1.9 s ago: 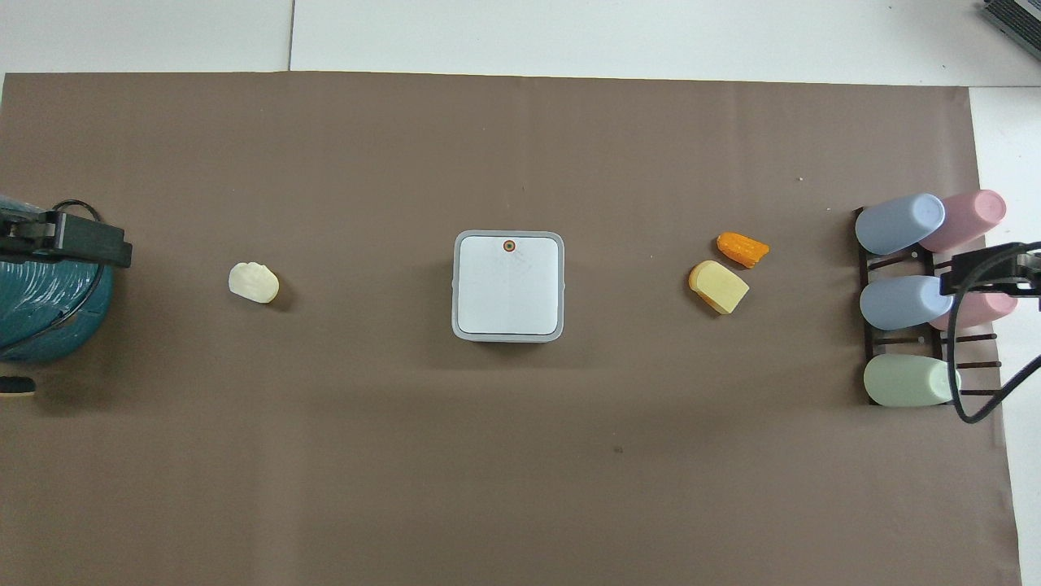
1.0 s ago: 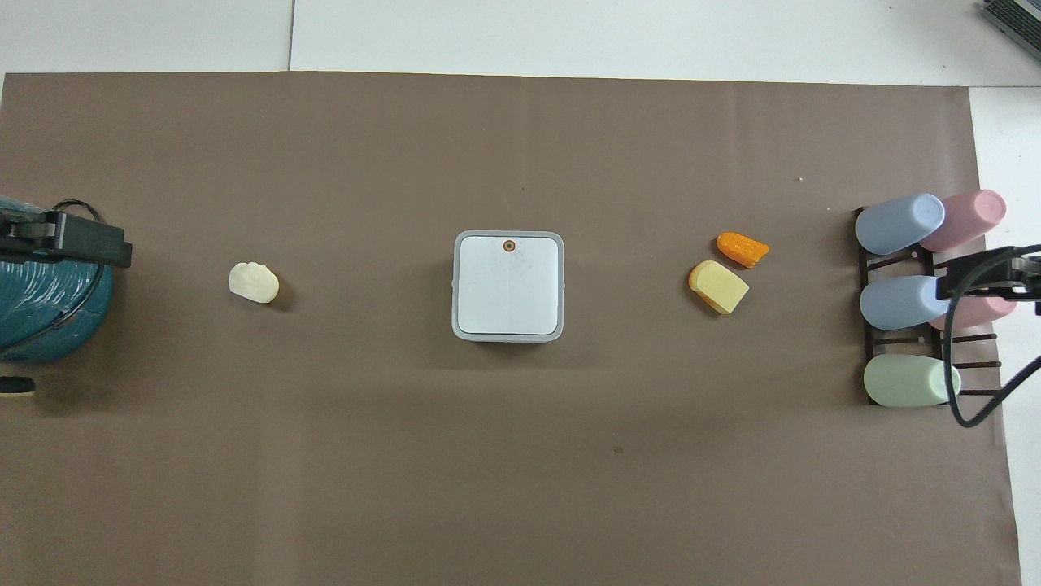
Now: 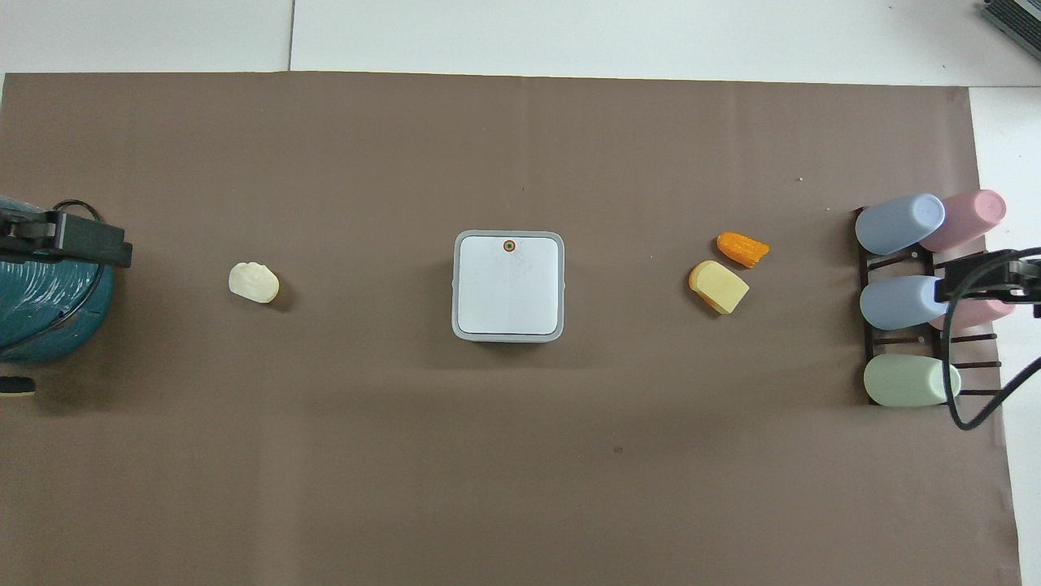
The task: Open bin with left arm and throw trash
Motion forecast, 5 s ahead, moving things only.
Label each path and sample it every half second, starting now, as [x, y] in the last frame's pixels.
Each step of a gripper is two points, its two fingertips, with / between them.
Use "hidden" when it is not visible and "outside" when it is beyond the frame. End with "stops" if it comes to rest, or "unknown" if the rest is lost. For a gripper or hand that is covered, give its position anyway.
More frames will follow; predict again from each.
white bin lid: [509, 285] [509, 285] [509, 285] [509, 285] [509, 285] [509, 285] [509, 285] [509, 286] [509, 295] [509, 301] [509, 321]
orange carrot piece: [742, 249] [742, 249] [742, 249] [742, 249] [742, 249] [742, 249] [742, 249] [742, 249] [743, 247] [742, 244] [719, 216]
robot's left gripper: [120, 253]/[19, 250] [120, 253]/[19, 250] [120, 253]/[19, 250] [121, 253]/[20, 250] [213, 252]/[122, 248] [373, 255]/[350, 254] [486, 234]/[485, 234] [503, 240]/[502, 240] [495, 262]/[494, 262] [429, 300]/[428, 300] [376, 266]/[340, 268]
robot's right gripper: [1036, 306]/[943, 292] [1032, 309]/[940, 294] [1008, 300]/[920, 286] [910, 262]/[838, 259] [854, 246]/[791, 255] [819, 235]/[766, 260] [785, 234]/[741, 263] [778, 237]/[735, 266] [762, 233]/[725, 260] [749, 229]/[733, 241] [724, 211]/[703, 215]

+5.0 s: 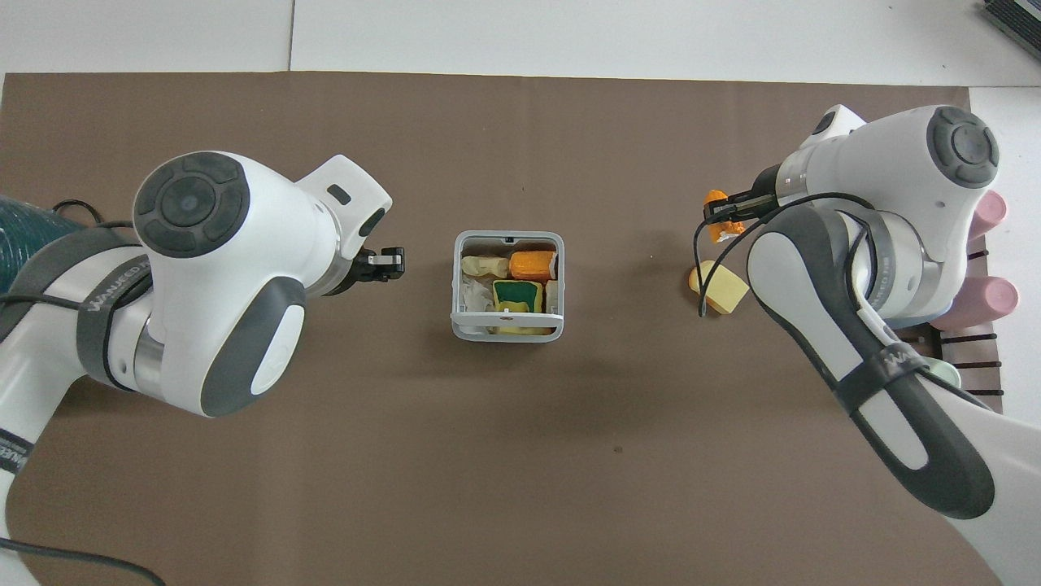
orange carrot piece: [724, 215] [616, 229] [524, 256] [505, 274] [483, 302] [478, 309] stops
white dumpling: hidden [254, 282] [254, 282] [254, 282] [256, 280] [258, 269] [312, 249] hidden [501, 296] [488, 298] [480, 300]
robot's left gripper: [378, 268]/[346, 270] [288, 247]/[222, 248] [268, 264]/[206, 263] [283, 276]/[225, 276] [273, 275]/[243, 275] [264, 247]/[253, 247] [333, 220]/[327, 219] [448, 240]/[441, 239] [505, 269]/[482, 265] [497, 270]/[431, 262] [334, 265]/[256, 259]
robot's right gripper: [728, 212]/[708, 216] [625, 227]/[603, 221] [522, 257]/[500, 248] [520, 274]/[496, 264] [542, 273]/[484, 249] [667, 215]/[608, 198] [739, 250]/[683, 253] [753, 269]/[698, 262] [756, 284]/[706, 274] [733, 280]/[718, 276] [738, 263]/[735, 263]

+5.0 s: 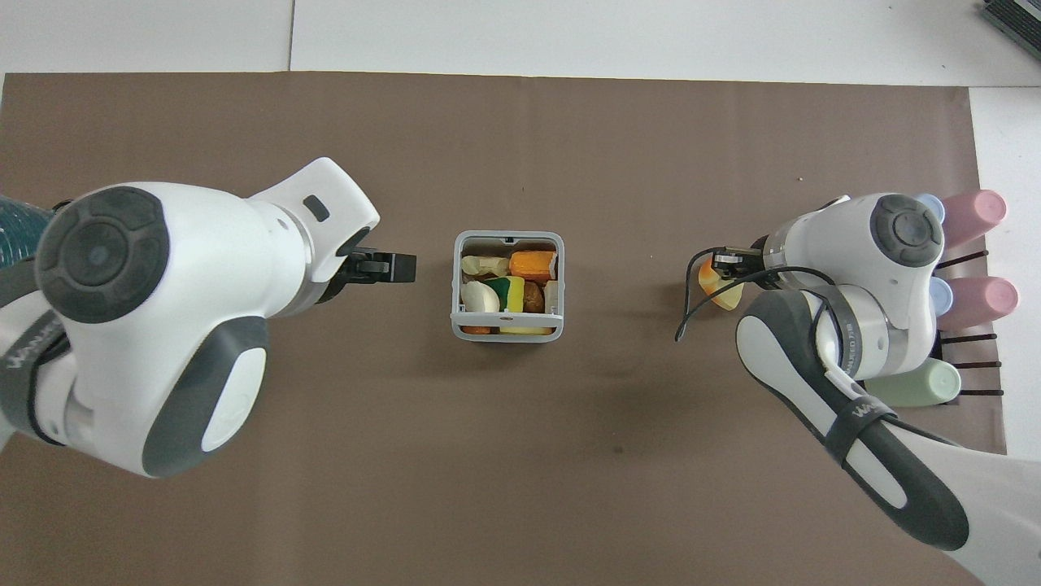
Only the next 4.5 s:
yellow bread piece: [721, 283] [711, 256] [537, 267] [520, 281] stops
robot's left gripper: [342, 265]/[264, 260] [225, 249]/[143, 244] [158, 233]/[64, 228] [129, 260]/[34, 259] [123, 262]/[27, 261] [125, 263]/[30, 261] [125, 263]/[29, 261] [125, 263]/[29, 261] [123, 264]/[28, 262] [114, 265]/[18, 265]
robot's right gripper: [737, 265]/[734, 264] [643, 236]/[639, 234] [542, 260]/[539, 258] [533, 270]/[526, 266] [548, 273]/[509, 251] [631, 224]/[570, 200] [830, 198]/[754, 185] [937, 242]/[851, 226] outside/[990, 275] outside/[963, 277]

